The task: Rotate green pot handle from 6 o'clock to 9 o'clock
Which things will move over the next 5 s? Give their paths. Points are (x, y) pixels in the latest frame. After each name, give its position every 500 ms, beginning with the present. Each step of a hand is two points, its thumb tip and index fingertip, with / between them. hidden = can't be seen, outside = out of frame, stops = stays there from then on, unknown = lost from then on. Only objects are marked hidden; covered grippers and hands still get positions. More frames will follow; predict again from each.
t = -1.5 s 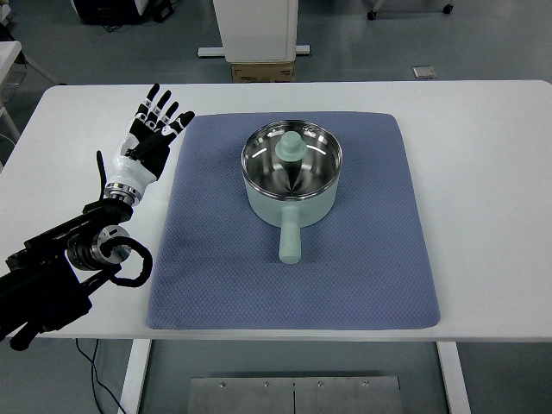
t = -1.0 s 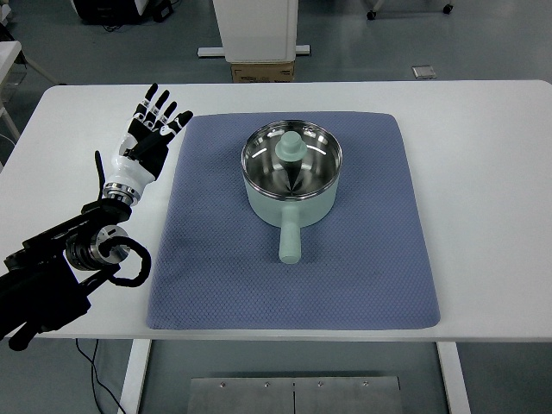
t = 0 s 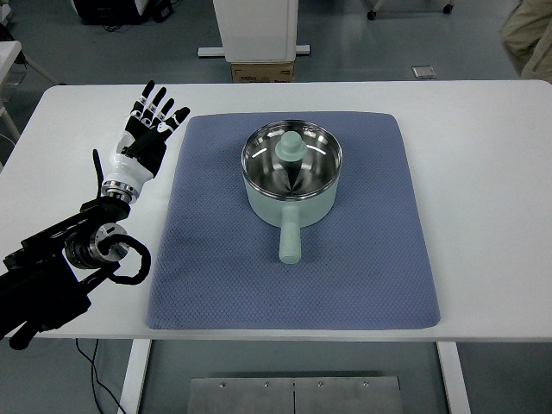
black and white robot hand: (188, 110)/(153, 82) (175, 106)/(139, 72) (162, 102)/(125, 62) (148, 98)/(111, 53) (183, 113)/(165, 44) (219, 128)/(219, 36) (254, 143)/(273, 27) (275, 209)/(333, 106) (264, 253)/(343, 177) (260, 289)/(349, 240) (250, 300)/(340, 266)

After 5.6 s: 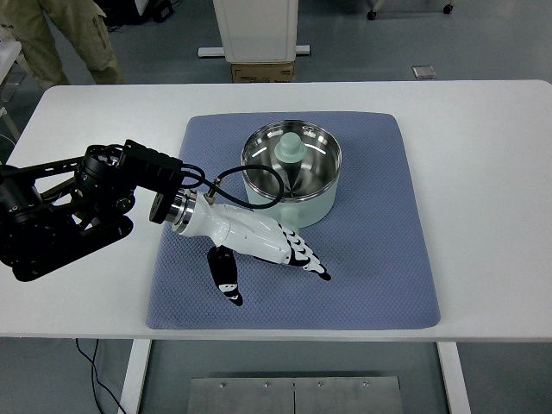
green pot with lid: (291, 178) (289, 179) (286, 179) (286, 179) (284, 178) (282, 176) (279, 173) stops
black and white robot hand: (241, 304)/(329, 279) (228, 298)/(317, 278) (214, 296)/(302, 286) (196, 283)/(282, 279) (184, 266)/(268, 265) (169, 251)/(252, 251) (153, 241)/(232, 240) (142, 231)/(221, 227) (140, 224)/(217, 219) (156, 237)/(235, 234) (202, 271)/(288, 259)

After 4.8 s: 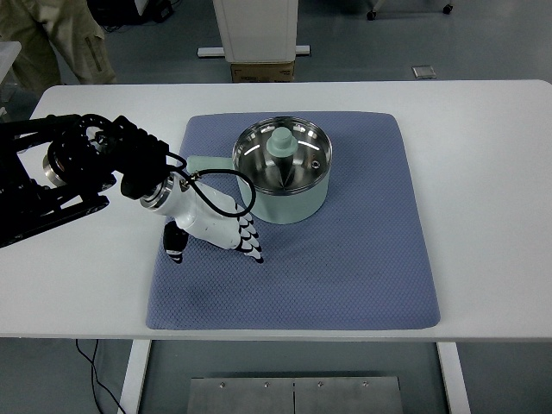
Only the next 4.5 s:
black and white robot hand: (179, 262)/(262, 261) (247, 286)/(341, 252) (272, 172)/(318, 82) (220, 72)/(203, 0) (175, 64)/(147, 7) (166, 82)/(130, 35) (175, 96)/(138, 59) (179, 102)/(141, 73) (174, 97)/(136, 71) (181, 98)/(143, 74)

